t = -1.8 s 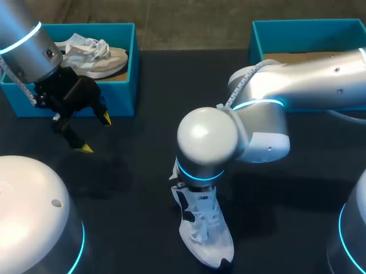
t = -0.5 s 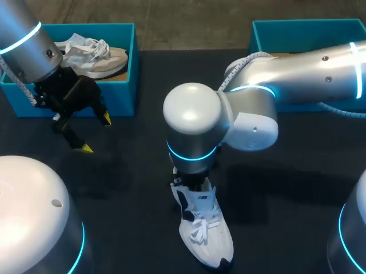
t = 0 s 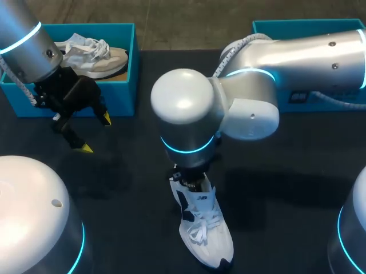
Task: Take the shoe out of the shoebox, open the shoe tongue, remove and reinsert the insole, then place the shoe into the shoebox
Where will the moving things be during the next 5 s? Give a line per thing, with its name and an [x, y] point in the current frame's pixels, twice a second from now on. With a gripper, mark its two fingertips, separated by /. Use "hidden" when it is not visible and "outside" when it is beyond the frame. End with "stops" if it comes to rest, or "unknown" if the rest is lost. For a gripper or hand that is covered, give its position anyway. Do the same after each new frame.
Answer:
robot's right gripper: [195, 182]/[195, 182] [198, 186]/[198, 186] [188, 194]/[207, 187] [181, 199]/[212, 187] [183, 202]/[215, 192] [186, 208]/[220, 199] [194, 214]/[224, 206] [198, 216]/[213, 212] [196, 204]/[207, 201] [199, 198]/[206, 196] [192, 203]/[200, 201]

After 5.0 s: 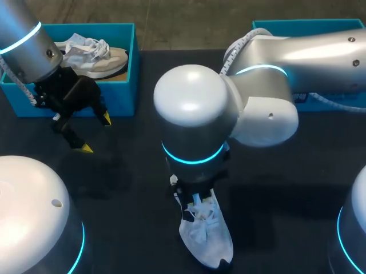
robot's right gripper: [192, 203]/[200, 201] [195, 195]/[201, 194] [186, 190]/[197, 184] [172, 189]/[191, 163] [183, 188]/[188, 156] [190, 177]/[188, 145] [188, 172]/[180, 142] [184, 172]/[176, 144] [184, 172]/[176, 146] [187, 171]/[179, 146] [186, 170]/[180, 152]

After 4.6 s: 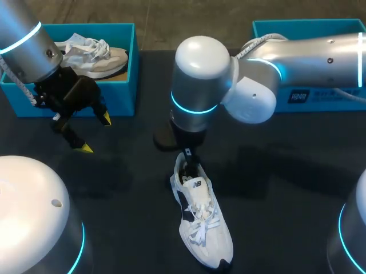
white sneaker with black trim: [202, 215] [203, 212] [203, 210] [210, 195] [218, 176] [233, 147] [255, 105] [265, 88] [280, 71] [295, 52] [305, 44]
robot's right gripper: [188, 172]/[179, 146] [185, 169]/[181, 155] [184, 166]/[183, 161] [192, 145]/[191, 140] [197, 131]/[195, 126] [220, 96]/[219, 91] [236, 65]/[235, 61] [250, 46]/[250, 41] [268, 19]/[267, 15] [282, 12]/[281, 8] [294, 7]/[294, 3]

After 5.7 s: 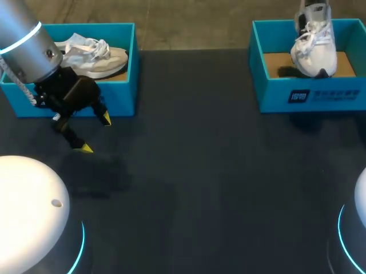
white sneaker with black trim: [315, 33] [311, 25] [307, 17] [304, 10] [304, 8] [308, 14] [312, 26] [314, 33] [316, 39] [317, 45] [318, 49]
robot's right gripper: [312, 0]/outside outside [343, 1]/outside [344, 6]/[349, 5] [345, 7]/[349, 7] [352, 20]/[357, 20] [353, 34]/[358, 34] [354, 39]/[358, 40] [354, 47]/[359, 47] [358, 45]/[362, 45] [360, 47]/[364, 47]

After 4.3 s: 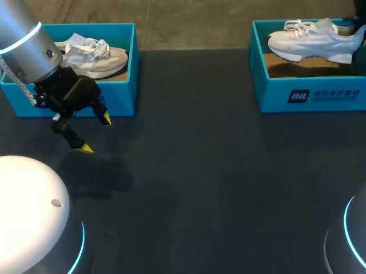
white sneaker with black trim: [317, 43] [318, 47] [318, 52] [319, 57] [319, 65] [321, 70] [320, 76] [319, 79] stops
robot's right gripper: [357, 45]/[361, 44] [360, 47]/[364, 47] [359, 49]/[363, 49] [362, 58]/outside [361, 67]/[365, 67] [364, 74]/outside [361, 80]/[365, 80] [359, 84]/[363, 84] [356, 88]/[361, 87] [356, 85]/[361, 85] [358, 84]/[363, 83]

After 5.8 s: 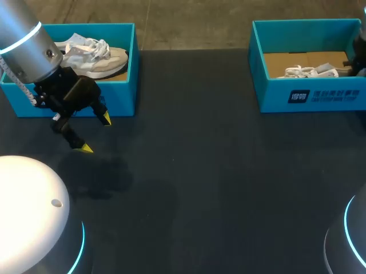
robot's left gripper: [106, 126]/[91, 151] [106, 126]/[91, 151] [106, 126]/[91, 151] [106, 126]/[91, 151] [106, 126]/[91, 151] [104, 122]/[89, 147] [83, 99]/[66, 122] [65, 85]/[40, 104] [41, 65]/[11, 79] [40, 54]/[11, 66] [37, 48]/[8, 52]
robot's right gripper: [355, 86]/[363, 85] [346, 79]/outside [350, 66]/outside [344, 54]/outside [341, 54]/outside stops

